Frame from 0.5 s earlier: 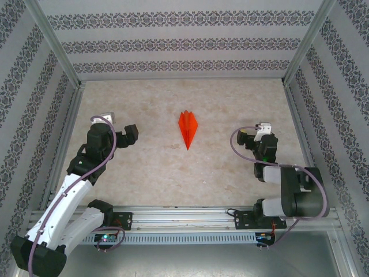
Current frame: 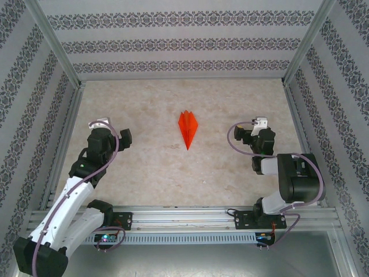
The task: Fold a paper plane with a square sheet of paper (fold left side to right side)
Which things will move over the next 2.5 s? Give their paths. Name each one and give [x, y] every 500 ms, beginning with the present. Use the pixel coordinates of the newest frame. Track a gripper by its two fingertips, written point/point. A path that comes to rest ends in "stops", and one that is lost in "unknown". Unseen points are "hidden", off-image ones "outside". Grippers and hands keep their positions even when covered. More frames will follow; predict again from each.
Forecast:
robot's left gripper: [103, 135]/[125, 131] [100, 140]/[121, 138] [110, 135]/[131, 135] [113, 134]/[133, 136] [109, 126]/[129, 126] [110, 126]/[130, 127]

